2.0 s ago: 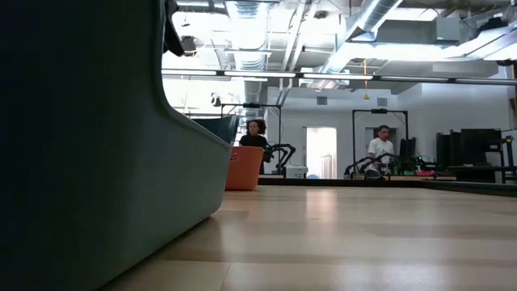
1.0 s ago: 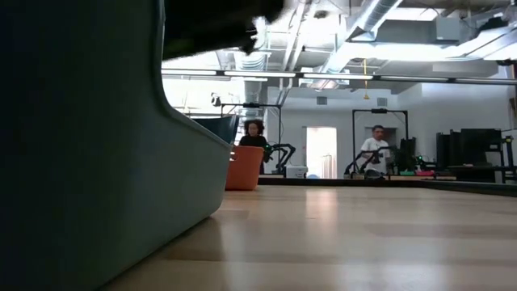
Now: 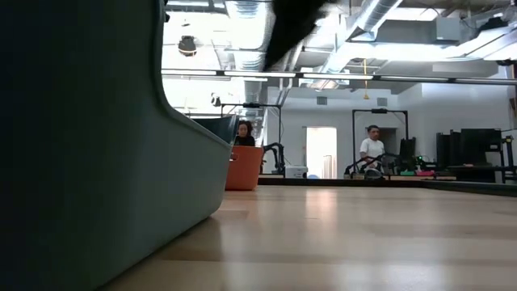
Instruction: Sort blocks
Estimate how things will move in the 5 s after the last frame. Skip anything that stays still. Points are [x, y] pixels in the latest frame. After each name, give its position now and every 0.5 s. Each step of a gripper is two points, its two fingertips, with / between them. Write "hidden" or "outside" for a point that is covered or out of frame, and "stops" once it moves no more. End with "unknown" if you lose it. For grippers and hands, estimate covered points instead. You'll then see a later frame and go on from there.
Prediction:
green block: hidden hidden hidden hidden hidden hidden hidden hidden [279, 44] [185, 42] hidden
robot's left gripper: [173, 21]/[172, 6] [173, 22]/[172, 8] [177, 25]/[178, 13] [177, 25]/[178, 13] [177, 25]/[177, 13] [177, 25]/[177, 13] [177, 24]/[177, 13] [176, 48]/[169, 46] [172, 12]/outside outside outside
robot's right gripper: [274, 59]/[272, 74] outside outside outside outside outside outside outside [281, 31]/[289, 58] [146, 37]/[166, 66] [81, 87]/[121, 113]

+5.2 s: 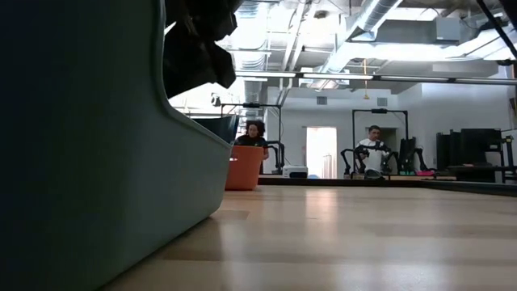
robot's left gripper: outside outside [183, 5]/outside [183, 14]/[183, 6] [183, 15]/[183, 7] [183, 17]/[182, 10] [182, 21]/[180, 14] [180, 20]/[179, 12] [179, 24]/[177, 18] stops
robot's right gripper: [76, 70]/[125, 106] [278, 4]/[284, 25] outside outside outside outside/[510, 184] [201, 47]/[206, 65] [142, 55]/[170, 100] [390, 81]/[402, 82] outside outside

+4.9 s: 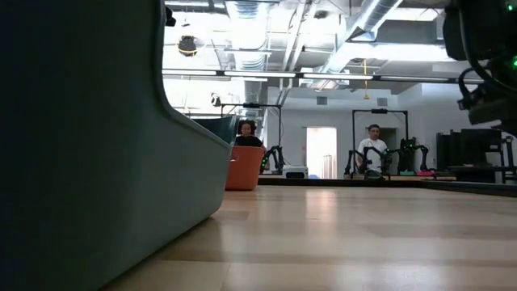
green block: hidden hidden hidden hidden [476, 194] [435, 167] [287, 63] hidden hidden hidden hidden
robot's left gripper: [178, 25]/[175, 19] [178, 24]/[175, 18] [177, 28]/[173, 24] [176, 28]/[172, 23] [174, 29]/[169, 25] [166, 44]/[155, 43] [150, 50]/[133, 43] [152, 42]/[138, 33] [149, 43]/[132, 34] [149, 43]/[131, 36] [144, 50]/[125, 43]
robot's right gripper: outside outside outside [472, 166]/[506, 158] [459, 210]/[491, 204] [430, 186]/[436, 185] [241, 28]/[246, 44] [119, 18]/[143, 56] [431, 93]/[420, 95] outside outside

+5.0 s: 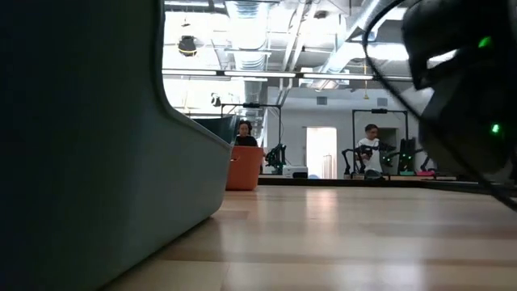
green block: hidden hidden hidden hidden hidden hidden [287, 70] [179, 44] hidden hidden hidden
robot's left gripper: [144, 50]/[125, 43] [143, 52]/[124, 45] [143, 53]/[124, 45] [143, 53]/[124, 45] [142, 53]/[123, 45] [138, 61]/[117, 57] [139, 57]/[116, 56] [136, 37]/[116, 25] [121, 1]/outside [127, 29]/[117, 17] [126, 47]/[119, 39]
robot's right gripper: outside outside outside outside outside [514, 176]/[505, 171] [268, 51]/[270, 61] [151, 63]/[160, 79] outside/[192, 23] [295, 23]/[294, 46] [347, 52]/[344, 65]

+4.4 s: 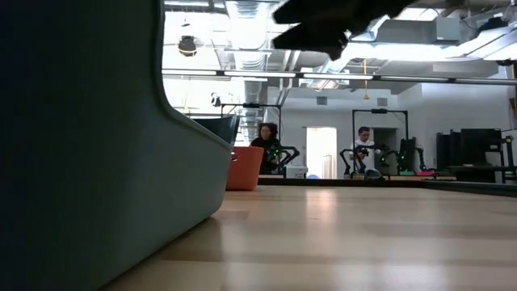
robot's left gripper: [126, 25]/[113, 11] [125, 45]/[118, 37] [119, 59]/[111, 54] [97, 52]/[86, 47] [98, 53]/[86, 49] [99, 39]/[87, 34] [100, 41]/[89, 37] [98, 62]/[86, 58] [98, 64]/[86, 60] stops
robot's right gripper: [278, 15]/[278, 41] [341, 41]/[337, 55] [377, 63]/[373, 71] [381, 66]/[379, 69] [375, 114]/[375, 116] [385, 67]/[384, 72] [399, 76]/[398, 81] [399, 84]/[398, 88] stops

